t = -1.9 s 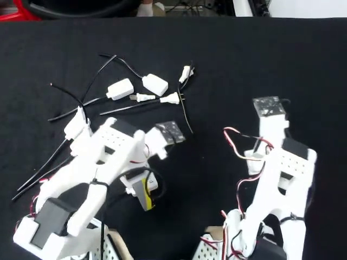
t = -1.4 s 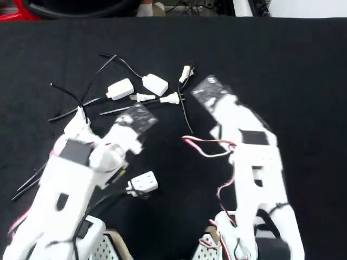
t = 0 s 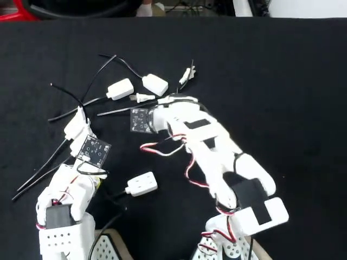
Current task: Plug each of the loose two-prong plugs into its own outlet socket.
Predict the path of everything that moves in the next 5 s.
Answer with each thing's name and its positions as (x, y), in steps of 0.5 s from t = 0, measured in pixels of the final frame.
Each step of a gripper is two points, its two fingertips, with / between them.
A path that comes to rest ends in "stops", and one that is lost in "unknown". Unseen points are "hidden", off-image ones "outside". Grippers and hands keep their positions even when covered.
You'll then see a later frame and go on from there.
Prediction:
white two-prong plug with black cord: (169, 100) hidden hidden hidden hidden hidden (175, 154) hidden hidden hidden hidden
left gripper: (97, 187)/(85, 185) (97, 187)/(85, 185) (98, 187)/(85, 185) (98, 187)/(86, 185) (98, 187)/(86, 185) (98, 187)/(86, 185) (98, 187)/(86, 185) (98, 187)/(86, 185) (106, 176)/(92, 173) (129, 148)/(107, 143) (142, 140)/(119, 133)
right gripper: (171, 107)/(171, 95) (170, 106)/(170, 97) (172, 106)/(172, 98) (175, 121)/(176, 113) (169, 145)/(172, 137) (171, 153)/(174, 146) (171, 155)/(175, 148) (173, 144)/(176, 136) (167, 137)/(171, 130) (149, 151)/(153, 143) (151, 152)/(155, 146)

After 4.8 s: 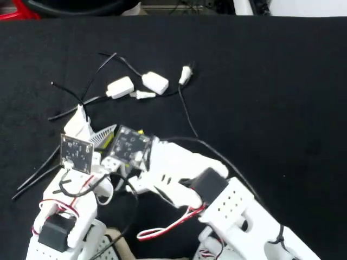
white outlet socket with black cord: (143, 182) (143, 182) (143, 182) (142, 177) (139, 166) (138, 160) (139, 158) (140, 158) stops
left gripper: (142, 131)/(116, 125) (143, 155)/(123, 146) (144, 180)/(130, 166) (144, 188)/(133, 174) (143, 173)/(131, 163) (135, 164)/(117, 157) (121, 160)/(94, 154) (107, 172)/(83, 171) (106, 175)/(82, 174) (112, 174)/(87, 173) (130, 171)/(107, 164)
right gripper: (138, 159)/(142, 152) (170, 142)/(176, 137) (202, 126)/(209, 122) (221, 116)/(229, 113) (221, 116)/(229, 113) (202, 127)/(209, 123) (169, 144)/(175, 138) (148, 154)/(153, 148) (144, 153)/(150, 147) (146, 151)/(152, 143) (168, 143)/(177, 132)

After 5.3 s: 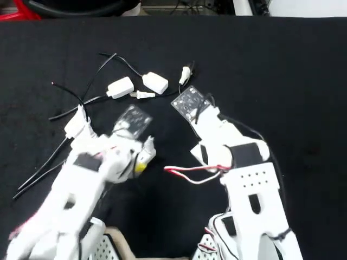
white outlet socket with black cord: (143, 155) (134, 153) (104, 134) (112, 115) (120, 95) (120, 84) (119, 86) (115, 85) (123, 100) hidden (92, 15)
white outlet socket with black cord: (120, 88) (120, 88) (120, 88) hidden hidden hidden hidden hidden hidden (84, 109) (74, 103)
white socket and plug pair: (77, 123) (77, 123) hidden hidden (63, 128) (63, 129) (63, 130) (71, 134) (96, 153) (100, 158) (100, 160)
white socket and plug pair: (83, 140) (83, 140) hidden hidden hidden hidden hidden hidden hidden (92, 192) (92, 192)
left gripper: (144, 167)/(125, 156) (148, 159)/(127, 151) (114, 136)/(97, 131) (122, 117)/(105, 114) (129, 99)/(113, 96) (126, 89)/(113, 83) (124, 90)/(111, 84) (123, 90)/(109, 84) (131, 105)/(117, 98) (114, 73)/(98, 69) (103, 32)/(84, 29)

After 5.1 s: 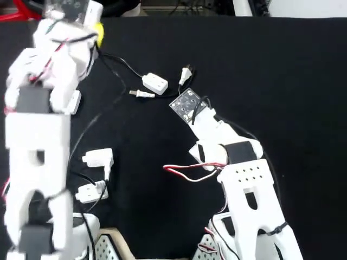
white outlet socket with black cord: (92, 15) (89, 42) hidden hidden hidden hidden hidden (149, 165) stops
white two-prong plug with black cord: hidden hidden (75, 144) hidden hidden hidden hidden hidden (129, 179) (137, 186) hidden
left gripper: (101, 24)/(82, 21) (101, 49)/(80, 45) (69, 74)/(53, 80) (90, 83)/(74, 86) (126, 89)/(108, 85) (136, 99)/(114, 93) (141, 110)/(114, 104) (145, 122)/(113, 114) (195, 89)/(157, 87) (160, 85)/(114, 70) (82, 111)/(36, 115)
right gripper: (194, 132)/(205, 123) (194, 132)/(205, 123) (194, 132)/(205, 123) (197, 132)/(209, 124) (201, 132)/(212, 124) (202, 134)/(214, 126) (203, 137)/(214, 129) (203, 140)/(215, 131) (238, 138)/(250, 133) (215, 136)/(226, 128) (138, 199)/(139, 183)

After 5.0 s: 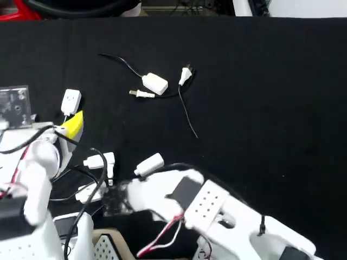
left gripper: (82, 111)/(36, 115) (77, 109)/(39, 109) (66, 102)/(31, 108) (70, 102)/(34, 107) (70, 103)/(34, 107) (72, 105)/(36, 108) (73, 108)/(37, 108) (84, 114)/(47, 114) (94, 121)/(56, 120) (127, 144)/(94, 137) (164, 169)/(141, 160)
right gripper: (138, 199)/(139, 183) (136, 197)/(136, 181) (135, 196)/(134, 180) (136, 193)/(133, 181) (148, 186)/(146, 177) (173, 173)/(175, 165) (198, 160)/(203, 153) (199, 159)/(205, 151) (201, 157)/(206, 150) (218, 143)/(224, 137) (238, 135)/(246, 132)

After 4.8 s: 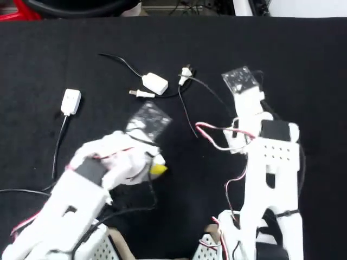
white outlet socket with black cord: (149, 165) (149, 165) (148, 160) (145, 156) stops
white two-prong plug with black cord: hidden hidden hidden hidden hidden hidden hidden (162, 147) (160, 148) (154, 151) (155, 149)
left gripper: (166, 168)/(141, 154) (159, 169)/(142, 168) (153, 157)/(138, 152) (150, 147)/(132, 144) (142, 131)/(114, 128) (137, 120)/(100, 117) (125, 148)/(97, 125) (103, 134)/(65, 137) (101, 148)/(65, 148) stops
right gripper: (239, 134)/(247, 131) (237, 138)/(245, 135) (237, 138)/(245, 136) (226, 140)/(234, 137) (178, 148)/(184, 143) (139, 155)/(143, 148) (144, 152)/(149, 145) (160, 151)/(167, 145) (157, 152)/(164, 146) (151, 155)/(158, 149) (152, 153)/(159, 147)

